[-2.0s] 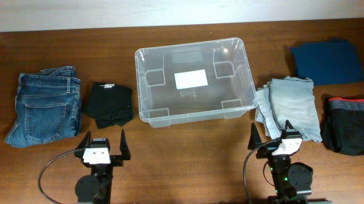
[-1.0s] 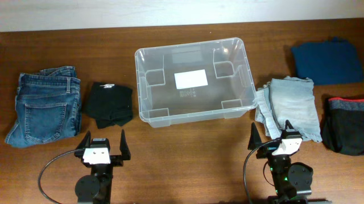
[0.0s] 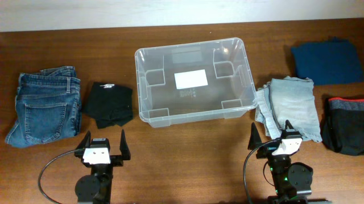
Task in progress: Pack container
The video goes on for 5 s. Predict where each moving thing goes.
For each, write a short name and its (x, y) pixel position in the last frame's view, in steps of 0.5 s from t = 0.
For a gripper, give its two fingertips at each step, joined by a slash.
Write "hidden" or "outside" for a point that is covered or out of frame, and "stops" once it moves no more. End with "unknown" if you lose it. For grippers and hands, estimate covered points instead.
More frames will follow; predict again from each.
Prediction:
robot's right gripper: (254, 124)/(283, 122) (254, 124)/(283, 122) (254, 124)/(283, 122) (254, 124)/(283, 122) (254, 124)/(283, 122) (254, 124)/(283, 122) (254, 124)/(283, 122) (253, 125)/(282, 122) (255, 125)/(285, 123) (266, 116)/(300, 116) (287, 91)/(319, 100)

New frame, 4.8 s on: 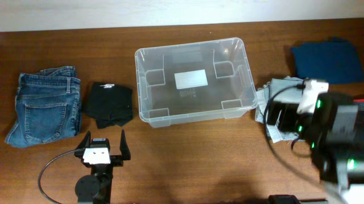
light blue folded jeans: (288, 109) (288, 109) (288, 109) (288, 109) (288, 109) (288, 109) (288, 109) (287, 109) (287, 109) (288, 106) (293, 97)
robot's right gripper: (271, 101)/(304, 104) (313, 92)/(343, 107) (303, 101)/(331, 113) (300, 100)/(326, 109) (295, 101)/(321, 107) (289, 102)/(313, 108) (293, 104)/(302, 107) (297, 105)/(297, 106) (299, 103)/(299, 103) (301, 98)/(302, 98) (306, 87)/(306, 87)

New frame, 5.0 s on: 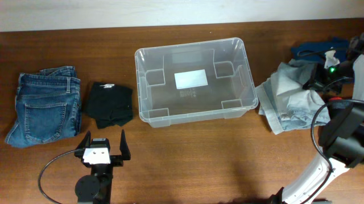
light blue folded jeans: (293, 97) (271, 77) (249, 58) (226, 39) (212, 54) (208, 63) (208, 69) (210, 76) (214, 80) (217, 81) (218, 82)
robot's right gripper: (306, 87)/(306, 87) (318, 74)/(318, 74) (295, 34)/(295, 34) (236, 29)/(237, 29) (212, 48)/(212, 49) (211, 54)/(211, 54) (212, 60)/(212, 60) (215, 71)/(215, 72) (223, 71)/(224, 71) (225, 75)/(226, 75) (220, 76)/(237, 74)

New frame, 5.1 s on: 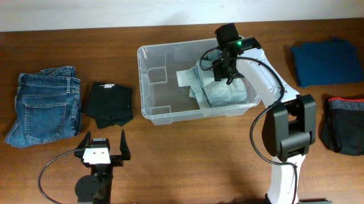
robot's right gripper: (220, 76)/(237, 73) (235, 67)/(235, 67) (230, 90)/(230, 90) (230, 92)/(230, 92) (230, 62)/(230, 62) (225, 66)/(225, 66) (219, 73)/(219, 73) (223, 73)/(223, 73) (234, 71)/(234, 71) (221, 101)/(221, 101) (221, 104)/(221, 104)

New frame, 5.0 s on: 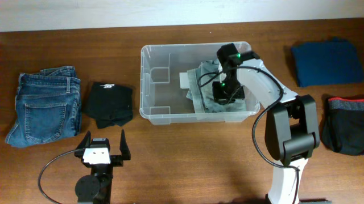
navy blue folded garment: (327, 62) (327, 62) (327, 62) (327, 62) (327, 62) (326, 62) (326, 62) (326, 62) (325, 61) (318, 66) (304, 67)
robot's right gripper: (221, 104)/(221, 104) (235, 55)/(249, 56) (332, 33)/(361, 48) (330, 45)/(350, 65) (336, 61)/(349, 84) (325, 67)/(335, 88) (324, 63)/(330, 85) (320, 73)/(321, 79) (321, 75)/(321, 75) (320, 80)/(320, 80) (308, 80)/(312, 82)

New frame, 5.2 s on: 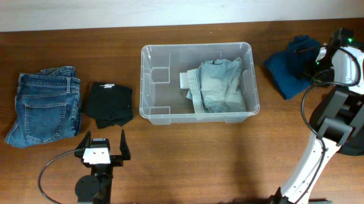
navy blue folded garment: (296, 66) (297, 66) (297, 66) (297, 66) (306, 61) (295, 43) (232, 29) (175, 40) (171, 56) (167, 70) (166, 78)
robot's right gripper: (299, 78)/(316, 85) (298, 72)/(311, 87) (295, 66)/(306, 84) (301, 76)/(302, 76) (305, 72)/(305, 72) (324, 30)/(325, 31) (223, 25)/(224, 25) (181, 46)/(182, 45) (171, 62)/(172, 62) (170, 71)/(171, 71) (172, 84)/(172, 84)

